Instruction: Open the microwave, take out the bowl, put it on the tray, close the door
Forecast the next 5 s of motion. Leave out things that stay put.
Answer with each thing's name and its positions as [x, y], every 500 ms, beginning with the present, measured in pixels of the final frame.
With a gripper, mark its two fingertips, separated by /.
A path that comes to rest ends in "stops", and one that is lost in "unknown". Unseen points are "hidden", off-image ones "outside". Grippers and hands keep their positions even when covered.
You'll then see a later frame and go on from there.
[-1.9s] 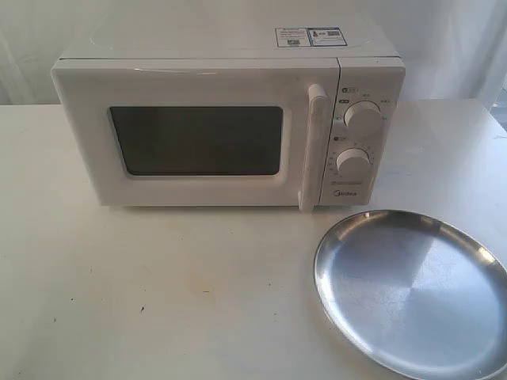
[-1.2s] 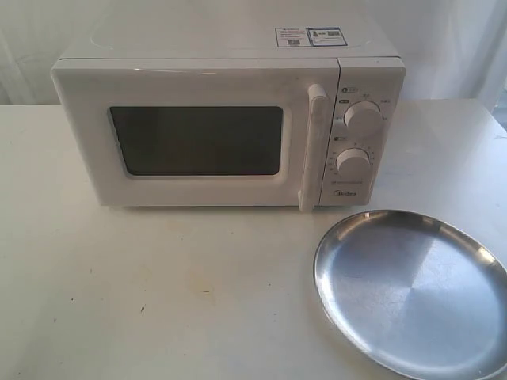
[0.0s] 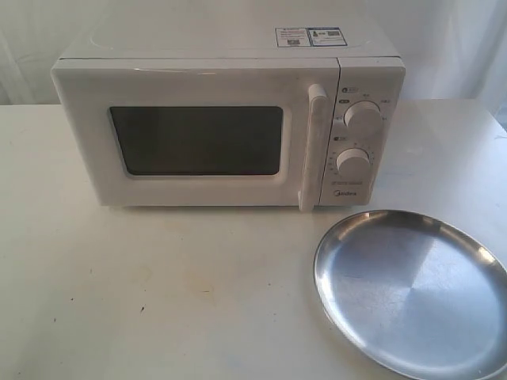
robot's right gripper: outside [359, 153]/[359, 153] [320, 169]/[323, 165] [304, 167]/[318, 148] [302, 168]/[309, 159] [297, 171]/[310, 154] [296, 174]/[306, 158] [300, 156]/[309, 142] [296, 161]/[307, 146] [292, 166]/[303, 153] [292, 164]/[298, 156]

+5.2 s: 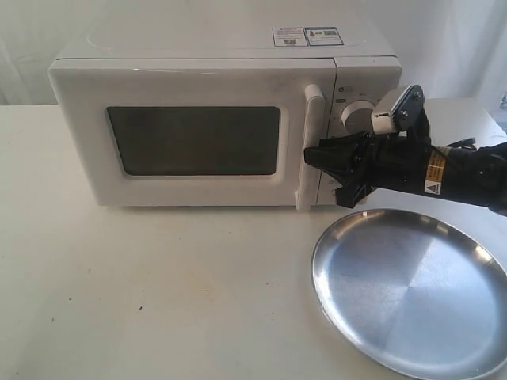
white microwave door: [196, 132] [196, 132] [194, 139] [189, 167] [190, 166] [191, 167] [189, 169] [188, 171] [187, 173] [158, 199] [105, 231]
robot's right gripper: [293, 166]/[298, 159] [288, 172]/[294, 165] [288, 172]/[295, 164] [260, 247]/[262, 236] [266, 242]/[268, 232] [266, 264]/[278, 228] [281, 237]/[300, 214] [357, 119]/[358, 119] [432, 158]/[432, 158] [350, 164]/[350, 164] [269, 190]/[269, 190]

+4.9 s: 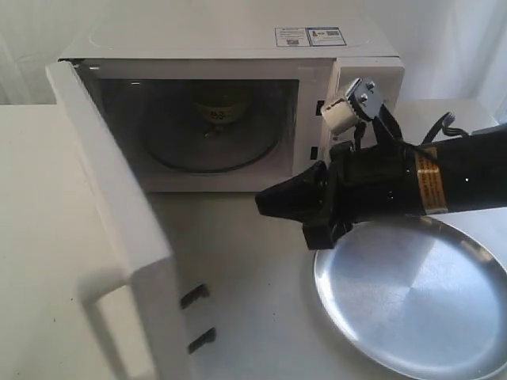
white microwave door: [120, 231] [41, 230] stops
robot's right gripper: [253, 210]/[253, 210] [221, 134]/[221, 134] [204, 125]/[222, 96] [192, 124]/[200, 94] [235, 146]/[245, 117] [252, 141]/[260, 111] [236, 146]/[246, 117] [197, 136]/[208, 108] [191, 119]/[206, 86] [195, 134]/[207, 104] [195, 137]/[206, 107]

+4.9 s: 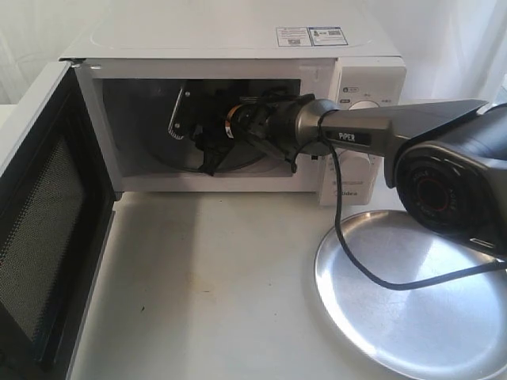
cream bowl: hidden hidden hidden hidden hidden hidden hidden [203, 114] [213, 151] [265, 202] [448, 261]
robot's right gripper: [199, 135]/[210, 105] [185, 128]/[195, 96] [191, 118]/[194, 89] [212, 126]/[220, 95] [213, 128]/[221, 98] [209, 126]/[213, 105] [214, 112]/[215, 110] [167, 132]/[168, 129] [157, 170]/[159, 167] [216, 234]/[220, 230] [382, 269]/[387, 267]

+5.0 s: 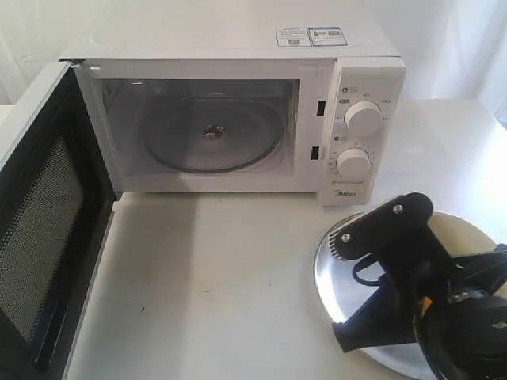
white microwave door: [41, 230] [41, 230] [41, 230] [41, 230] [41, 230] [41, 230] [41, 230] [46, 233] [80, 239] [141, 209] [176, 190]
cream bowl: [448, 261] [423, 275] [414, 278] stops
robot's right gripper: [382, 269]/[387, 267] [378, 287]/[382, 285] [348, 310]/[366, 299] [312, 217]/[336, 206] [8, 41]/[8, 41] outside outside outside outside outside [24, 56]/[25, 56]

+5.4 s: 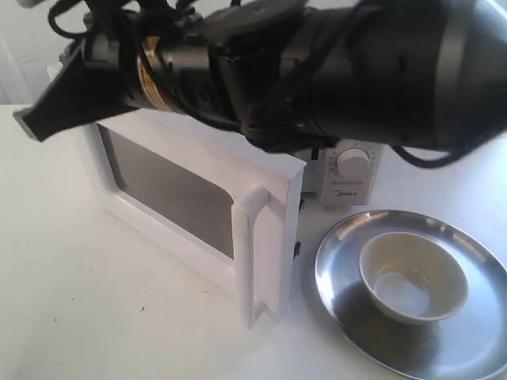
white microwave door: [179, 186] [198, 146] [199, 132] stops
robot's right gripper: [56, 58]/[56, 58] [180, 198]/[180, 198] [287, 114]/[287, 114] [263, 105]/[263, 105] [178, 150]/[178, 150] [312, 180]/[312, 180] [335, 150]/[336, 150] [362, 118]/[362, 118] outside outside outside

